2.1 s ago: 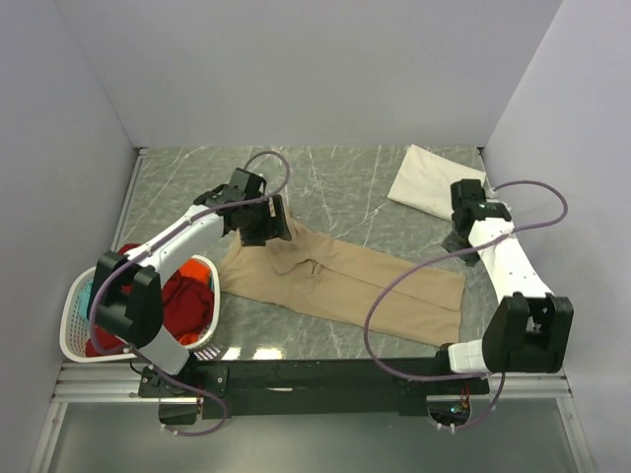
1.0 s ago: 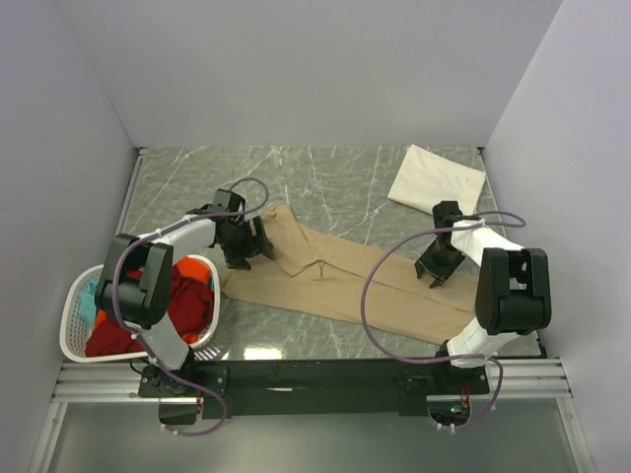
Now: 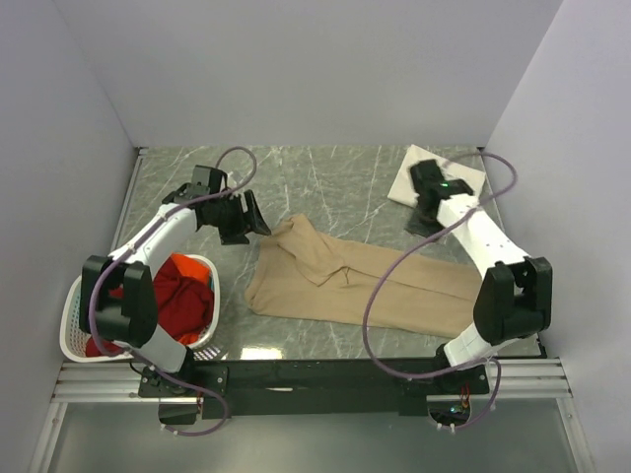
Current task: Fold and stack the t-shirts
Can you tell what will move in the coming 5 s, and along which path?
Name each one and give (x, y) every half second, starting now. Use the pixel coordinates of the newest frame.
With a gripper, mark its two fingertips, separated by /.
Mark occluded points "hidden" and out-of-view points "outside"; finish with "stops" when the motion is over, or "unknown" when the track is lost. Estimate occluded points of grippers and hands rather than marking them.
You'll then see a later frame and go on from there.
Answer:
robot's left gripper: (250, 242)/(270, 233) (253, 236)/(271, 226) (253, 240)/(271, 230) (253, 240)/(271, 230) (250, 243)/(269, 233) (251, 244)/(269, 234) (252, 244)/(270, 234) (252, 244)/(271, 235) (262, 249)/(282, 242) (283, 241)/(301, 236) (285, 239)/(304, 235)
robot's right gripper: (417, 236)/(429, 241) (313, 273)/(324, 274) (312, 278)/(321, 279) (317, 282)/(321, 283) (320, 284)/(320, 284) (318, 285)/(322, 285) (315, 286)/(323, 287) (320, 287)/(322, 287) (330, 267)/(330, 267) (341, 255)/(341, 255) (345, 251)/(345, 251)

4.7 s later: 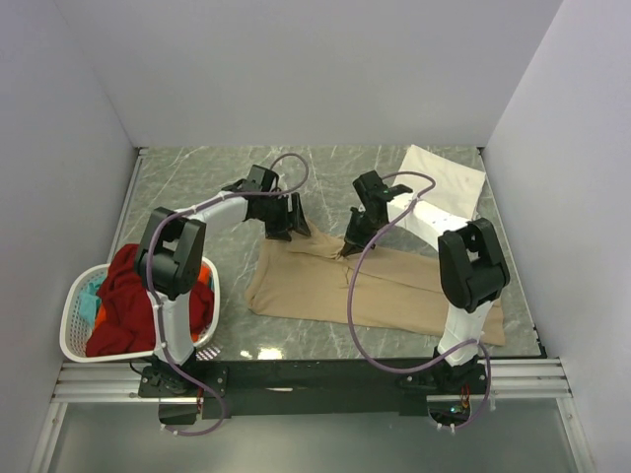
robot's left gripper: (291, 239)/(309, 234) (284, 238)/(304, 233) (290, 242)/(309, 237) (286, 246)/(306, 242) (300, 247)/(303, 246) (306, 221)/(307, 221) (297, 223)/(309, 215) (289, 234)/(298, 229) (294, 235)/(300, 232) stops

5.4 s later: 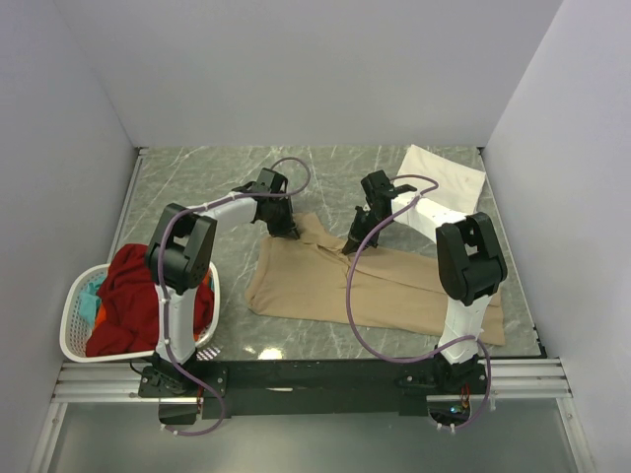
robot's left gripper: (298, 237)/(298, 237) (294, 229)/(294, 229) (281, 256)/(281, 256) (277, 276)/(277, 276) (275, 296)/(275, 296) (279, 301)/(279, 301) (283, 304)/(283, 304) (288, 307)/(288, 307) (293, 312)/(293, 312) (275, 276)/(293, 269) (261, 243)/(278, 234)
robot's right gripper: (345, 252)/(345, 252) (347, 254)/(347, 254) (341, 267)/(341, 267) (343, 282)/(343, 282) (342, 301)/(342, 301) (345, 303)/(345, 303) (350, 303)/(350, 303) (355, 302)/(355, 302) (357, 301)/(357, 301) (349, 293)/(363, 294) (393, 269)/(407, 275)

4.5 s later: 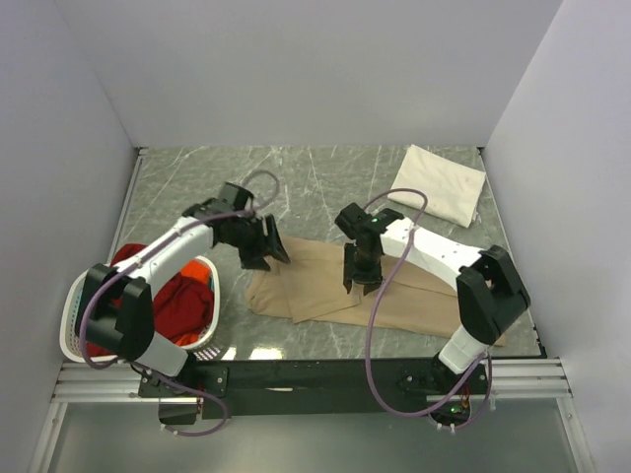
tan t-shirt: (374, 289) (374, 289) (374, 289) (373, 286) (369, 276) (363, 268) (363, 268) (363, 268) (346, 269) (319, 263) (316, 260)
robot's left gripper: (272, 270)/(290, 263) (261, 243)/(279, 234) (267, 244)/(282, 235) (275, 237)/(276, 236) (269, 221)/(269, 221) (260, 195)/(272, 186) (273, 194)/(291, 184) (293, 237)/(309, 227) (280, 222)/(297, 212) (275, 200)/(292, 191) (272, 199)/(292, 191)
robot's right gripper: (350, 291)/(364, 292) (397, 270)/(410, 277) (419, 276)/(431, 284) (421, 282)/(432, 289) (420, 279)/(431, 287) (421, 257)/(433, 264) (417, 261)/(430, 267) (415, 272)/(427, 278) (390, 283)/(403, 287) (351, 300)/(365, 303) (357, 293)/(371, 296)

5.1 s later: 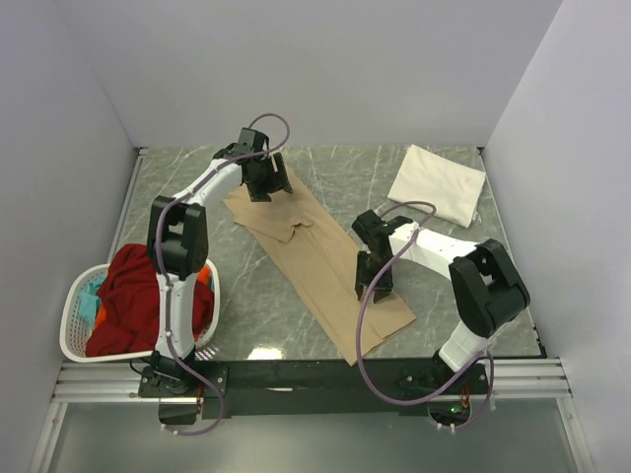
tan t-shirt: (315, 260) (315, 259) (312, 254) (312, 248) stops
robot's left gripper: (272, 200)/(292, 192) (269, 219)/(289, 211) (278, 201)/(298, 195) (294, 189)/(313, 185) (294, 182)/(315, 179) (268, 284)/(292, 280) (270, 315)/(292, 311) (267, 331)/(280, 327) (275, 340)/(284, 338) (282, 345)/(282, 345) (280, 346)/(280, 346)
robot's right gripper: (360, 298)/(373, 300) (357, 305)/(370, 307) (324, 316)/(337, 319) (319, 307)/(332, 309) (339, 313)/(353, 314) (355, 330)/(368, 332) (354, 336)/(362, 337) (355, 341)/(355, 341) stops

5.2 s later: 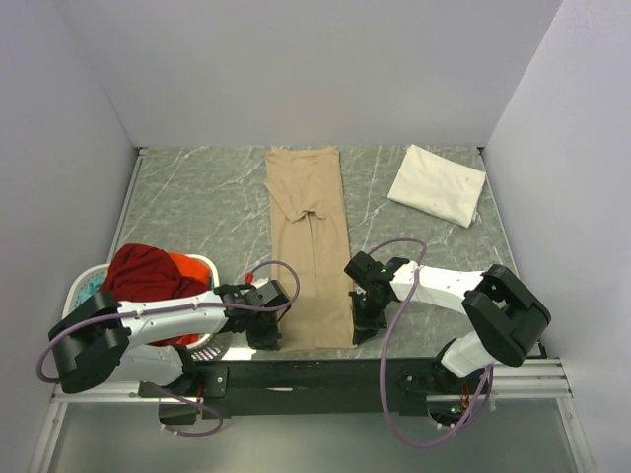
tan t-shirt: (311, 249) (310, 249) (307, 236) (307, 222) (308, 214) (308, 211) (308, 211) (308, 211) (308, 211) (306, 214) (305, 218)
robot's left gripper: (277, 347)/(277, 347) (273, 344)/(273, 344) (272, 308)/(272, 308) (268, 266)/(268, 266) (273, 232)/(273, 232) (273, 227)/(273, 227) (261, 227)/(281, 218) (267, 242)/(286, 234) (285, 262)/(304, 256) (287, 264)/(306, 258) (282, 271)/(302, 266)
robot's right gripper: (355, 342)/(355, 342) (353, 335)/(353, 335) (343, 308)/(343, 308) (337, 265)/(337, 265) (339, 234)/(339, 234) (344, 226)/(344, 226) (331, 214)/(342, 217) (319, 230)/(329, 232) (312, 239)/(322, 241) (308, 233)/(317, 235) (310, 211)/(318, 214)

